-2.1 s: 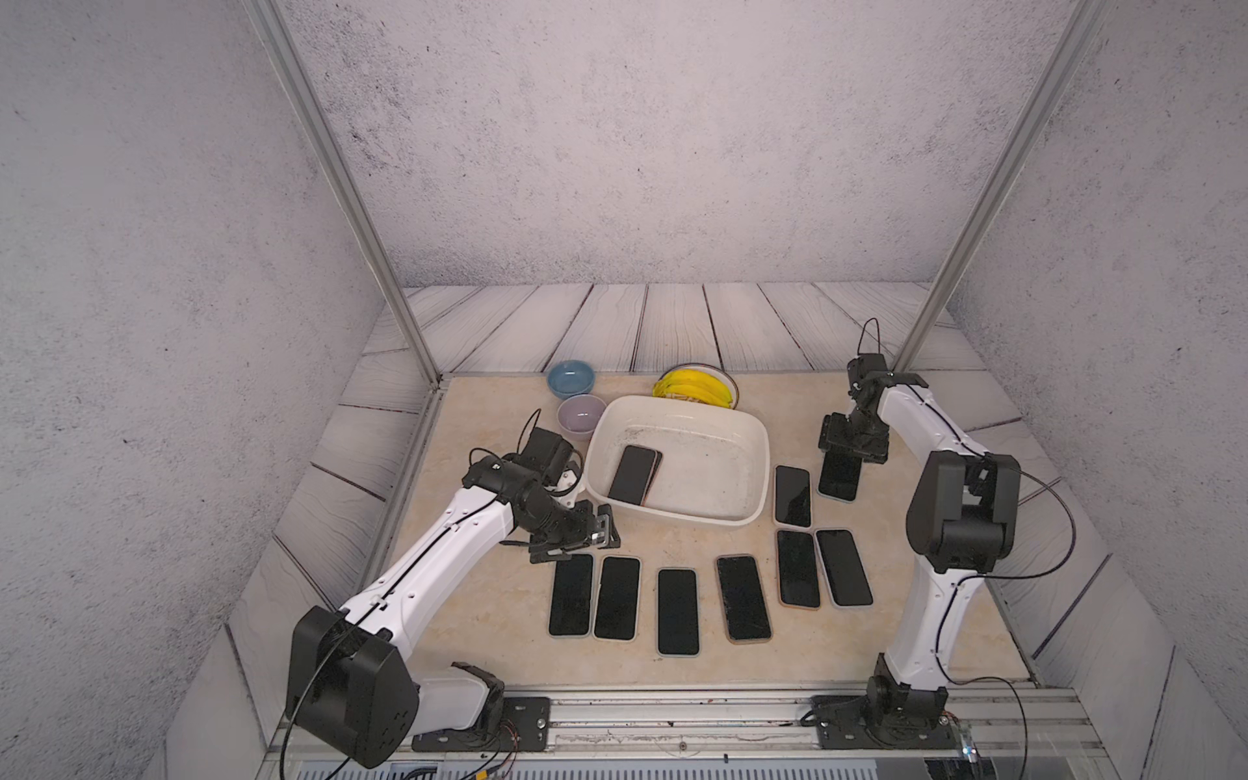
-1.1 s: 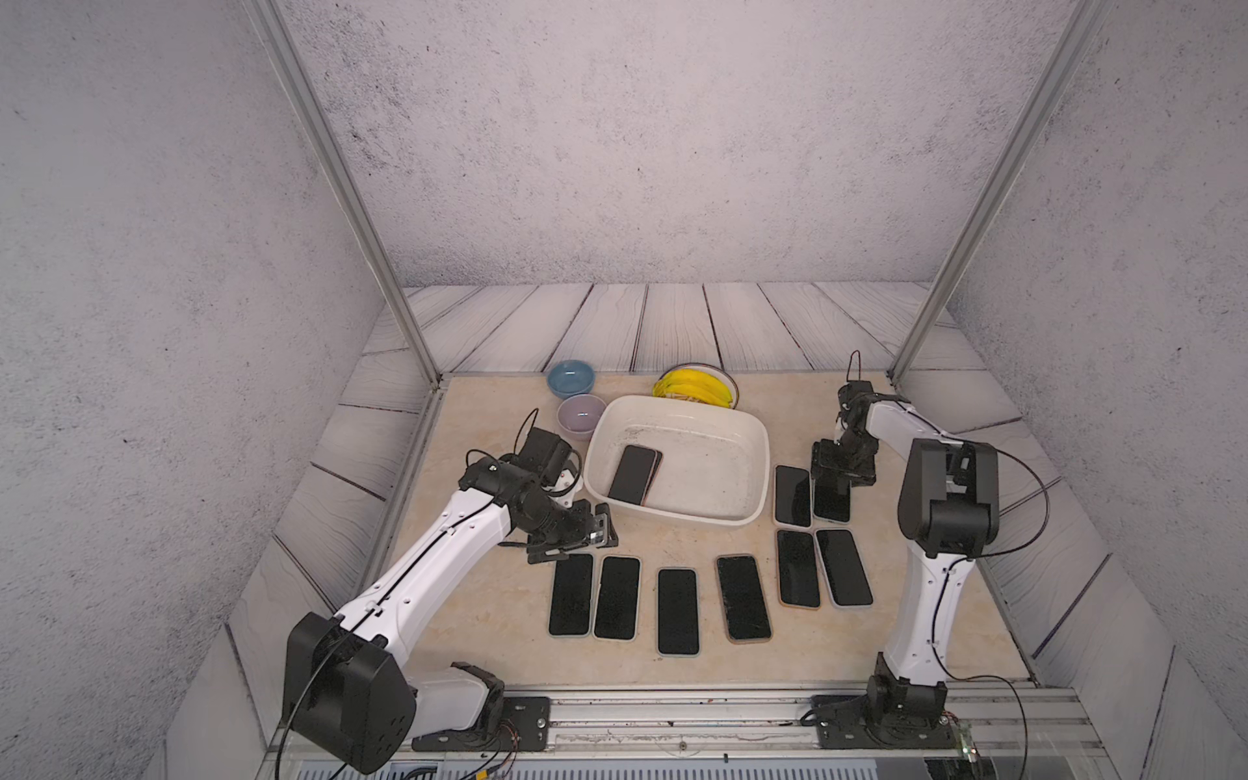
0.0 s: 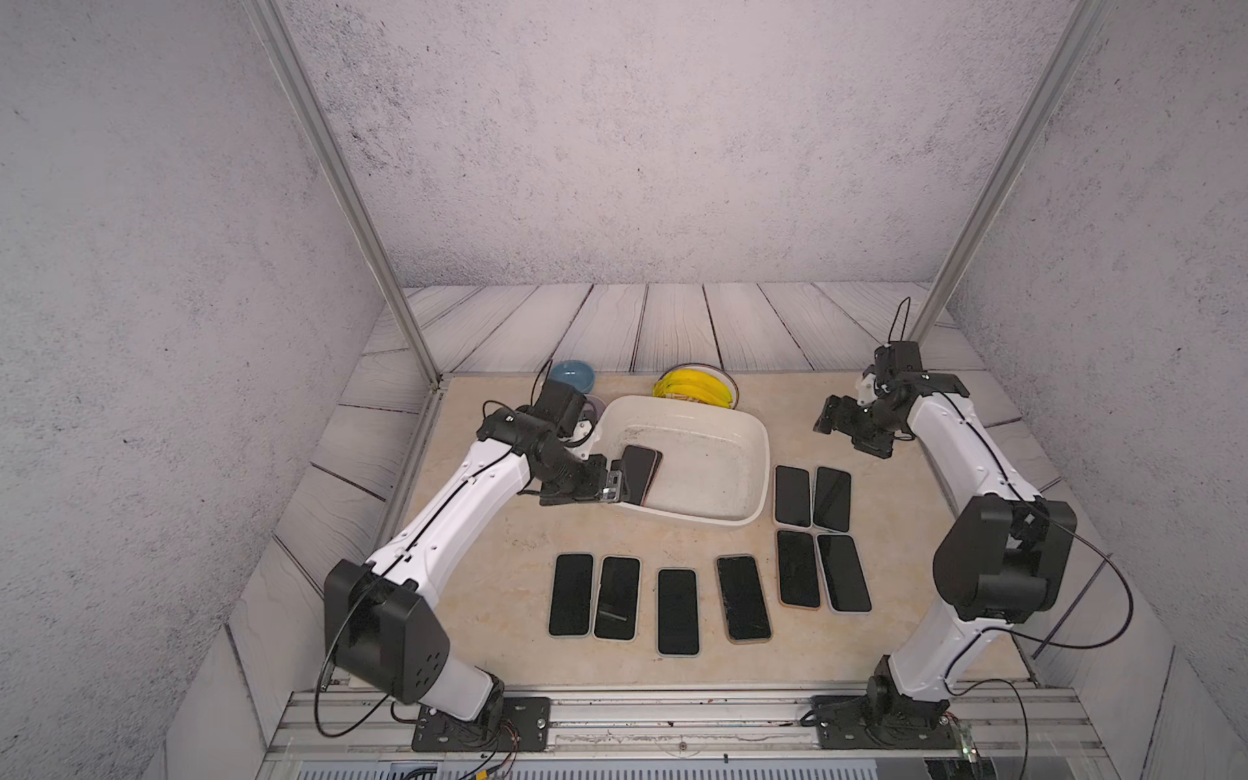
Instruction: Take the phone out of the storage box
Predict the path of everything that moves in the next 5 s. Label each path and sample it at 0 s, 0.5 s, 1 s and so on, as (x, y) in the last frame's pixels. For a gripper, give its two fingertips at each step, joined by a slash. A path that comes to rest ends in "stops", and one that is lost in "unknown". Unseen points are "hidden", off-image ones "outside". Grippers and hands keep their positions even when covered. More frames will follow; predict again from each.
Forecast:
black phone with pink case: (634, 474) (634, 474) (634, 474) (634, 474) (633, 474) (632, 472) (639, 460) (627, 457) (581, 492) (536, 527) (538, 523)
robot's left gripper: (579, 499)/(627, 496) (595, 454)/(639, 462) (614, 458)/(653, 474) (615, 464)/(652, 481) (616, 468)/(652, 484) (618, 470)/(650, 483) (630, 444)/(665, 451) (603, 448)/(641, 452) (518, 497)/(559, 497) (507, 526)/(548, 528) (521, 497)/(559, 499)
robot's right gripper: (813, 428)/(852, 446) (771, 436)/(811, 448) (772, 446)/(815, 455) (767, 442)/(810, 451) (767, 444)/(809, 453) (766, 448)/(808, 457) (764, 448)/(805, 459) (727, 441)/(767, 448) (679, 440)/(717, 442) (682, 445)/(720, 445) (693, 454)/(733, 454)

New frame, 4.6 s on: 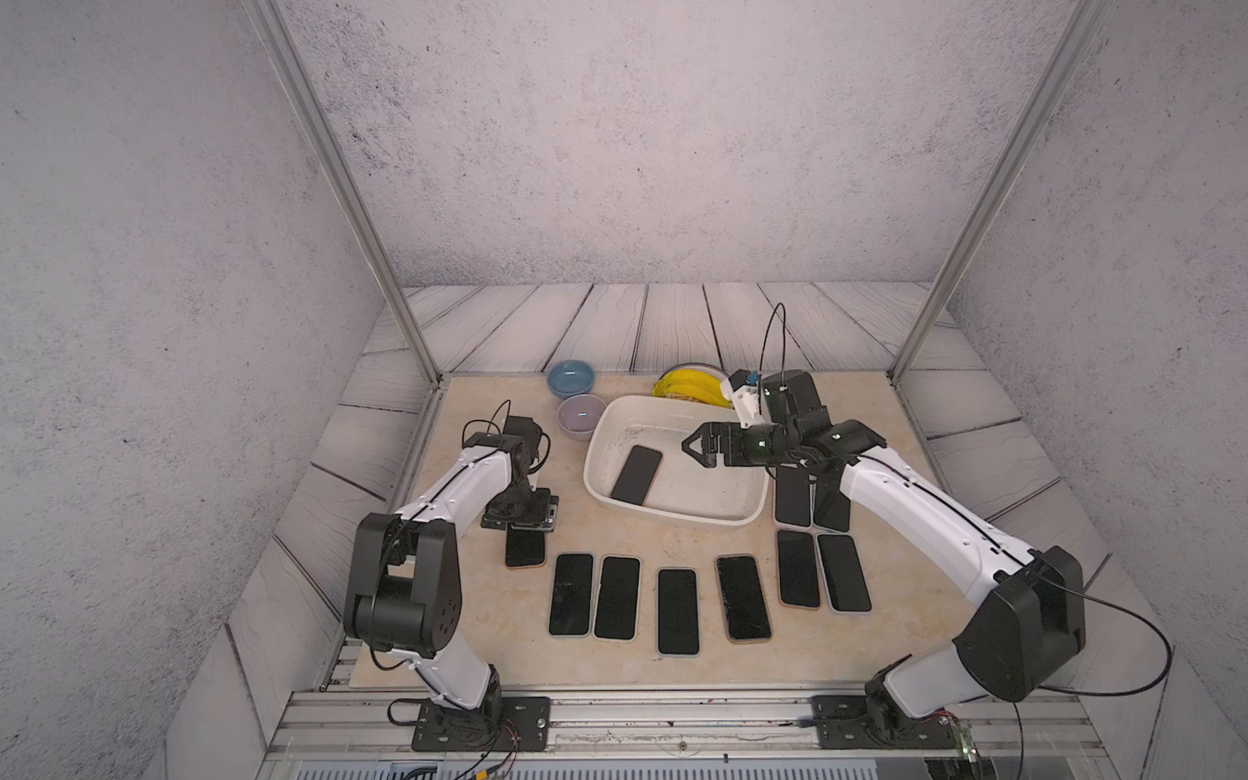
black phone with pink case: (527, 534) (541, 521) (556, 507) (571, 493) stops
black phone with pink case: (636, 476) (640, 476) (645, 477) (649, 478) (649, 478) (649, 478) (649, 478) (653, 479) (667, 482) (679, 486) (682, 487)
robot's left gripper: (507, 527)/(548, 530) (526, 491)/(564, 492) (556, 494)/(591, 494) (549, 494)/(593, 493) (535, 496)/(583, 486) (535, 535)/(583, 519) (535, 547)/(583, 531) (536, 550)/(584, 534) stops
robot's right gripper: (683, 446)/(721, 447) (699, 458)/(739, 457) (715, 469)/(758, 466) (708, 471)/(751, 469) (679, 436)/(725, 439) (643, 451)/(687, 457) (635, 455)/(677, 465) (633, 460)/(675, 468) (651, 477)/(695, 473) (655, 492)/(700, 495) (664, 490)/(698, 491)

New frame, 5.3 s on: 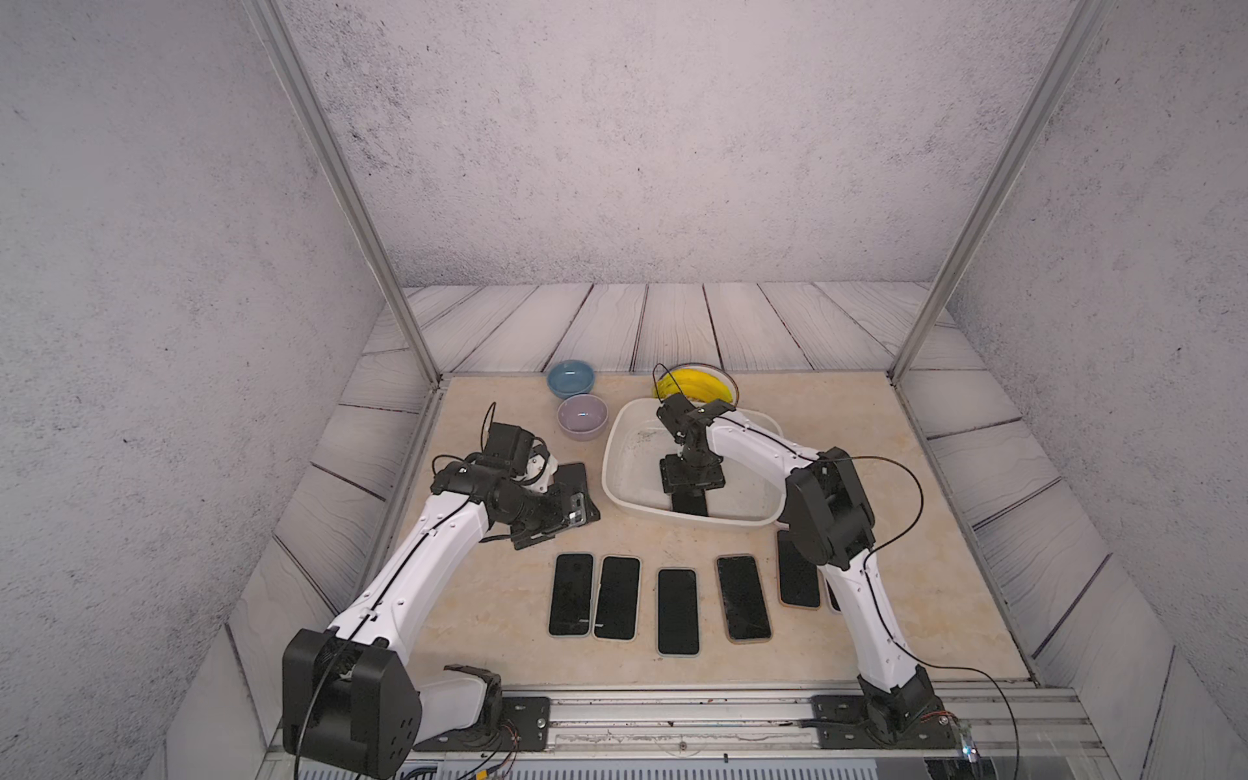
black phone with pink case: (686, 487) (704, 471) (694, 477) (671, 496) (664, 500) (600, 504) (540, 513) (538, 497) (550, 493) (557, 497) (552, 503)
robot's left gripper: (555, 534)/(598, 517) (600, 493)/(631, 472) (629, 475)/(655, 456) (643, 476)/(661, 465) (655, 475)/(659, 473) (605, 484)/(609, 483) (523, 495)/(529, 493) (533, 470)/(537, 468) (545, 473)/(549, 471) (544, 482)/(550, 478) (530, 496)/(543, 488)
robot's right gripper: (670, 490)/(704, 487) (694, 453)/(728, 455) (675, 475)/(704, 479) (652, 492)/(679, 494) (652, 495)/(680, 496) (656, 465)/(690, 469) (666, 450)/(696, 461) (680, 455)/(709, 465) stops

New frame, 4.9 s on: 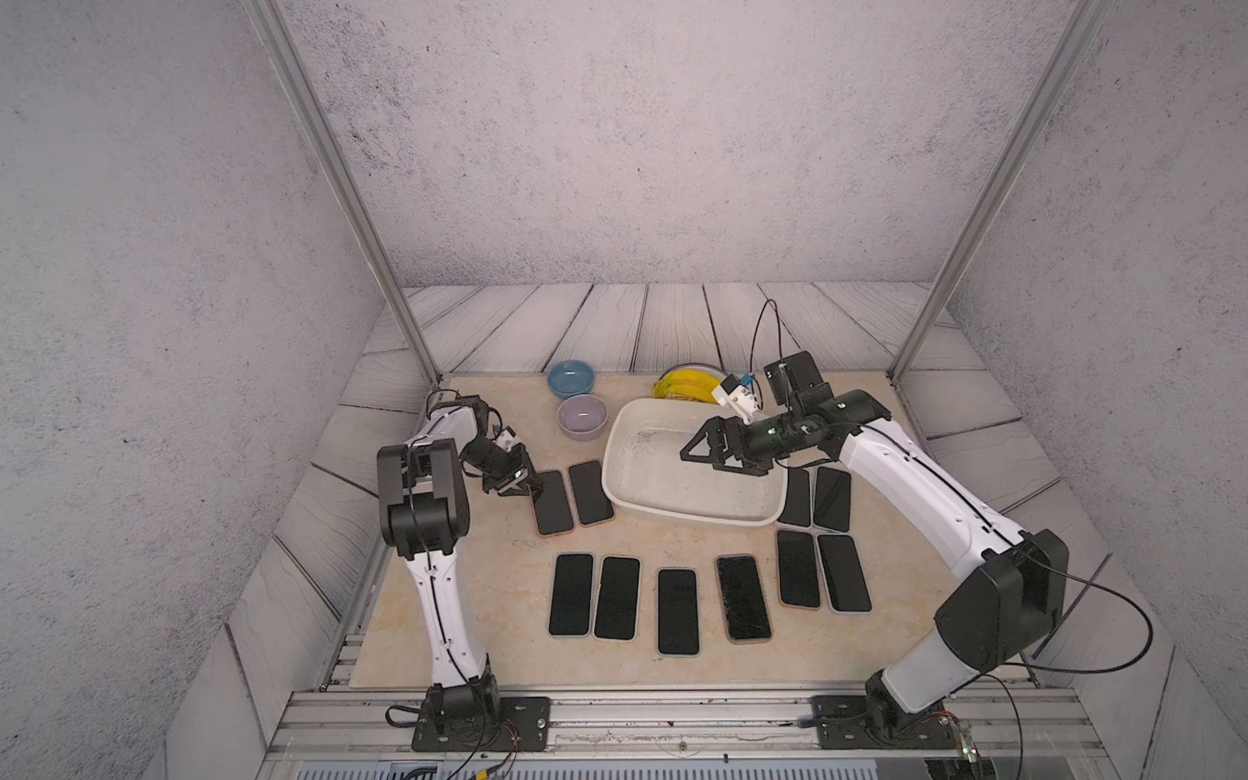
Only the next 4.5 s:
robot's left gripper: (532, 493)/(543, 485) (524, 495)/(544, 483) (515, 496)/(540, 481) (494, 489)/(538, 471) (468, 505)/(512, 481) (451, 483)/(500, 465) (457, 491)/(506, 482) (464, 479)/(512, 471) (477, 484)/(524, 481) (477, 482)/(524, 479)
robot's right gripper: (682, 456)/(713, 466) (682, 456)/(714, 467) (693, 434)/(727, 437) (733, 419)/(777, 420) (753, 431)/(803, 431) (793, 465)/(845, 470) (818, 471)/(871, 480) (825, 473)/(876, 480) (815, 478)/(864, 482) (813, 474)/(862, 478)

